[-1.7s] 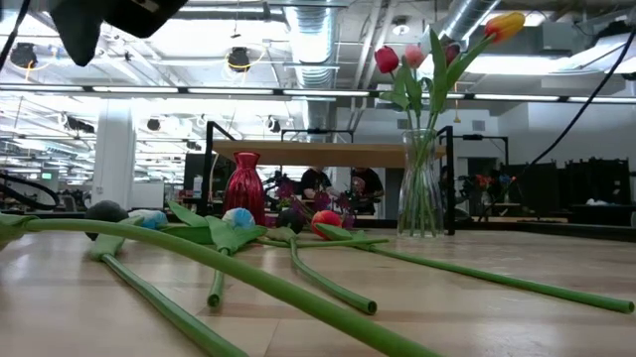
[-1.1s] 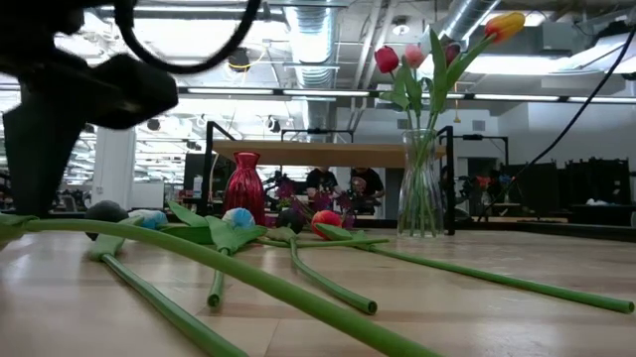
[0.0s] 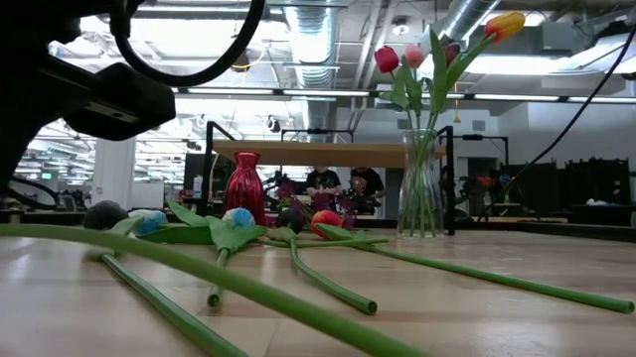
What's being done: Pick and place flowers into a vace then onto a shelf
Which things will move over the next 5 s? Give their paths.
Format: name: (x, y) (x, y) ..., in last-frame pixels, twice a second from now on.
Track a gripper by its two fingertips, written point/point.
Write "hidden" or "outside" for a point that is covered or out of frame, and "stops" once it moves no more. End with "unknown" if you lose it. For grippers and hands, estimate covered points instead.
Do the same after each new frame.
robot's left gripper: outside (59, 106)/(58, 106) outside outside outside outside outside outside outside outside outside

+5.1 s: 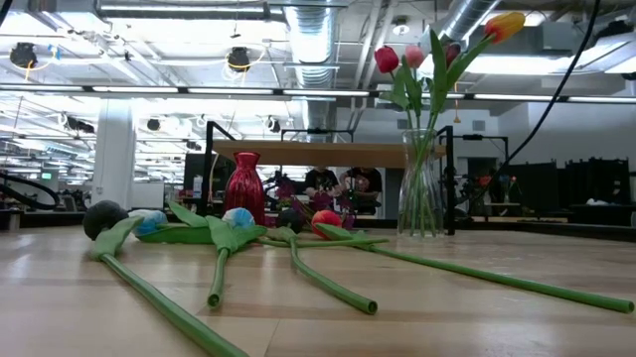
yellow tulip: hidden hidden hidden hidden (385, 24) hidden hidden (412, 17) (424, 35) (421, 50) (414, 58)
robot's right gripper: outside outside outside outside outside outside outside outside outside outside (403, 12)/(403, 12)

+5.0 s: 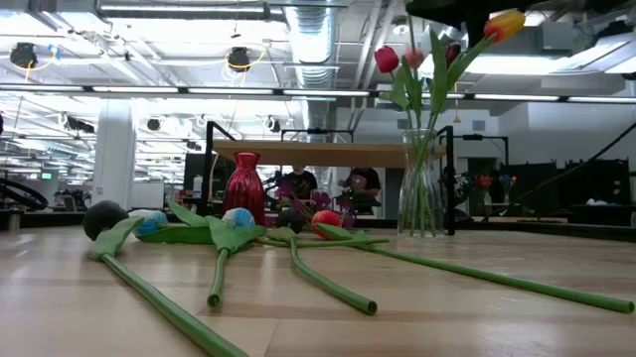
robot's right gripper: (403, 12)/(403, 12) (399, 21)/(399, 21) (410, 14)/(410, 14) (408, 13)/(408, 13) (404, 15)/(404, 15) (405, 15)/(405, 15) (404, 5)/(404, 5) outside outside outside outside

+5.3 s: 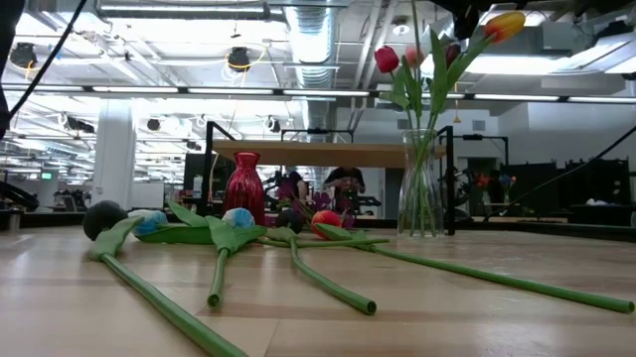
yellow tulip: (419, 58) (420, 58) (421, 58) (414, 58) (404, 56) (405, 56) (406, 60) (409, 71) (409, 77) (408, 84) (409, 92)

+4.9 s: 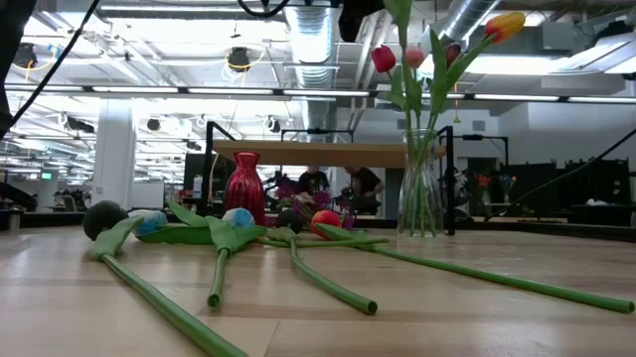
yellow tulip: (407, 89) (415, 103) (421, 111) (424, 111) (424, 111) (424, 111) (424, 111) (424, 111) hidden hidden hidden
robot's left gripper: outside (405, 29)/(407, 14) (400, 56)/(401, 39) (371, 7)/outside outside outside outside outside outside outside outside
robot's right gripper: outside outside outside outside outside outside outside outside outside outside/(407, 3) (432, 247)/(471, 249)

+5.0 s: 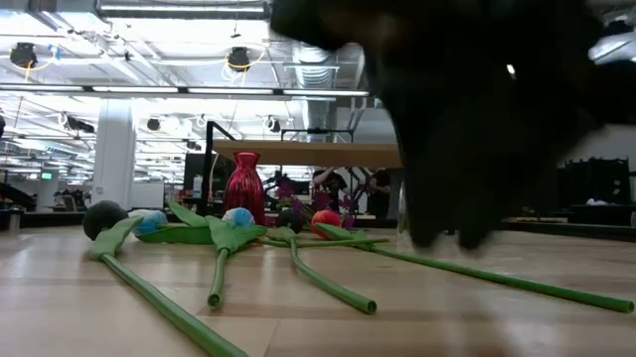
red-orange tulip: (427, 261) (429, 260) (431, 260) (431, 261) (437, 258) (432, 137) hidden hidden hidden hidden hidden
black tulip with curved stem: (303, 262) (303, 262) (303, 262) (303, 262) (296, 265) (279, 269) stops
robot's right gripper: (432, 247)/(471, 249) (469, 244)/(498, 243) (482, 259)/(507, 254) (533, 318)/(545, 315) outside outside outside outside outside outside outside

